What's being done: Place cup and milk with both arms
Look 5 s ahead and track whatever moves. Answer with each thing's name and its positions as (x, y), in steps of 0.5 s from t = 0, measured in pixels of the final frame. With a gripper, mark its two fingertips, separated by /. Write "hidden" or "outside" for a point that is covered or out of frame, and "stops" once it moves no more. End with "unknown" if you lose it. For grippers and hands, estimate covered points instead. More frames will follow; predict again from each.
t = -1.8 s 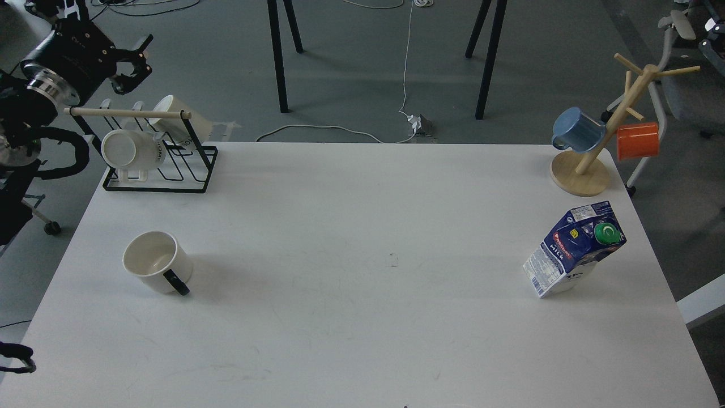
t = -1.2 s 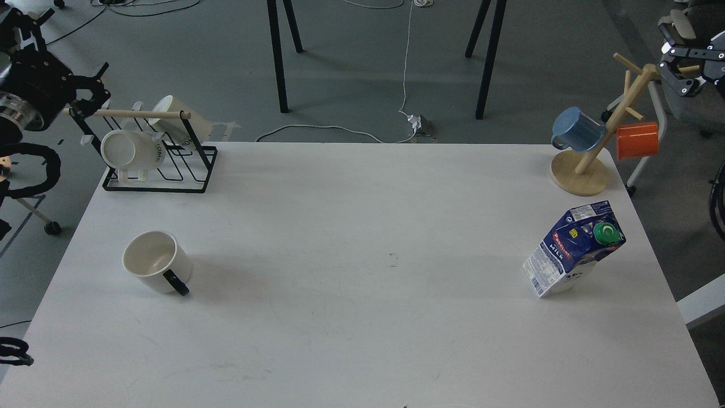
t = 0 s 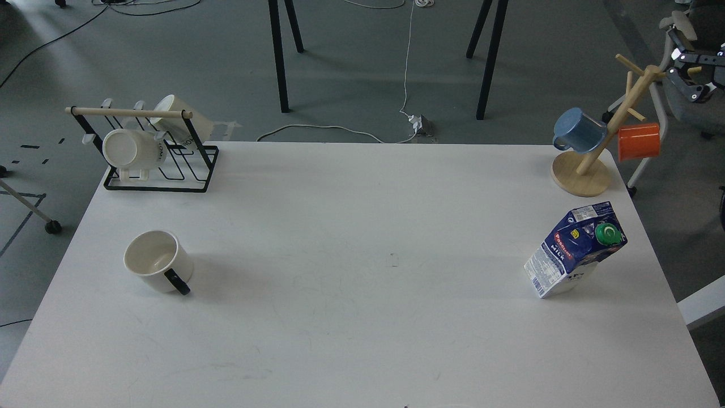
white mug with black handle: (159, 263) (159, 263) (159, 263) (159, 263) (159, 263) (159, 263) (161, 263) (168, 265) (173, 264) (187, 238) (253, 241)
robot's left gripper: outside outside (121, 145)/(79, 138) (101, 226)/(58, 208) (129, 250)/(89, 234) (153, 256)/(115, 241) (168, 256)/(138, 245) (163, 258)/(150, 253) (155, 254)/(155, 254) (154, 226)/(154, 226) (243, 231)/(243, 231)
robot's right gripper: outside/(673, 37) outside/(675, 39) outside/(670, 45) outside/(666, 53) (720, 10)/(660, 60) (719, 14)/(659, 64) (718, 18)/(659, 67) (719, 20)/(660, 69) (717, 24)/(658, 73) (716, 26)/(657, 74) (711, 28)/(653, 76)

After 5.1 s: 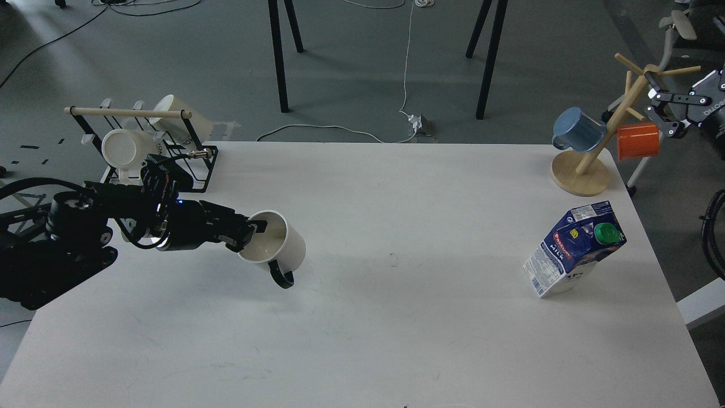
white mug with black handle: (272, 244) (330, 255) (342, 254) (364, 265) (371, 279) (374, 292) (373, 301) stops
robot's left gripper: (257, 229)/(257, 229) (316, 237)/(316, 237) (328, 237)/(328, 237) (351, 245)/(351, 245) (368, 266)/(366, 264) (366, 274)/(359, 268) (368, 276)/(353, 262) (367, 193)/(343, 198) (236, 62)/(248, 106) (173, 56)/(205, 101) (156, 72)/(192, 115)
robot's right gripper: (706, 30)/(647, 78) (693, 34)/(636, 81) (691, 24)/(631, 71) (692, 21)/(632, 68) (687, 23)/(627, 69) (688, 26)/(628, 72) (688, 27)/(629, 73) (718, 11)/(656, 60) outside outside outside/(696, 251)

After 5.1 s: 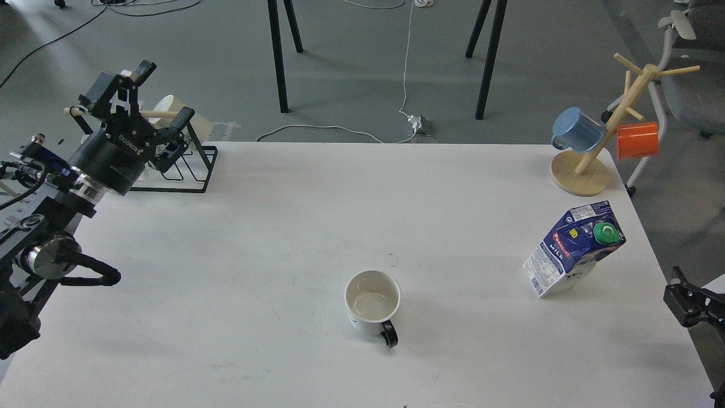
blue milk carton with green cap: (573, 249) (573, 249) (573, 249) (571, 246) (570, 246) (570, 247) (570, 247) (569, 246) (553, 250) (508, 261) (463, 272)
robot's left gripper: (156, 76)/(192, 118) (154, 83)/(189, 125) (150, 93)/(184, 134) (150, 96)/(183, 137) (151, 98)/(184, 139) (152, 100)/(184, 141) (153, 103)/(185, 144) (152, 105)/(183, 145) (149, 106)/(181, 146) stops
robot's right gripper: outside/(681, 270) (644, 282)/(590, 290) (628, 266)/(574, 275) (604, 263)/(553, 272) (590, 266)/(539, 276) (586, 268)/(536, 276) (584, 260)/(534, 266) (587, 252)/(538, 256) (562, 253)/(550, 254) (526, 242)/(514, 245) (452, 273)/(440, 276)

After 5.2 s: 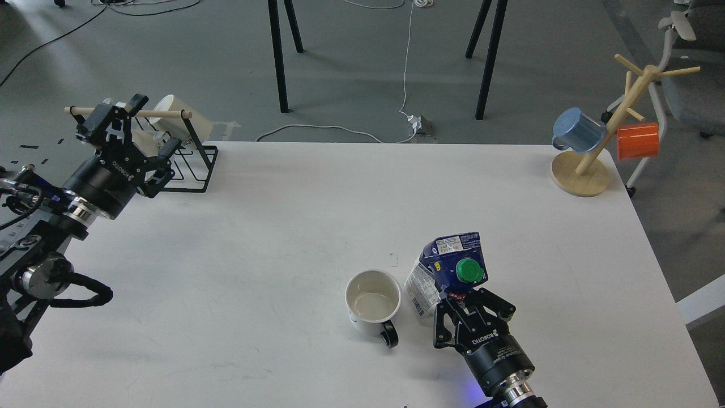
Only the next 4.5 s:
blue milk carton with green cap: (446, 277) (438, 290) stops
robot's left gripper: (147, 109)/(178, 149) (147, 110)/(178, 150) (147, 110)/(178, 150) (145, 110)/(176, 150) (146, 112)/(176, 152) (145, 113)/(176, 152) (145, 113)/(176, 152) (139, 117)/(169, 157) (130, 107)/(161, 147) (119, 110)/(151, 150)
robot's right gripper: (447, 280)/(435, 284) (442, 291)/(424, 298) (451, 290)/(422, 300) (461, 293)/(415, 310) (461, 299)/(416, 317) (463, 312)/(418, 330) (459, 316)/(412, 337) (515, 365)/(468, 392) (645, 361)/(602, 401) outside/(724, 208)

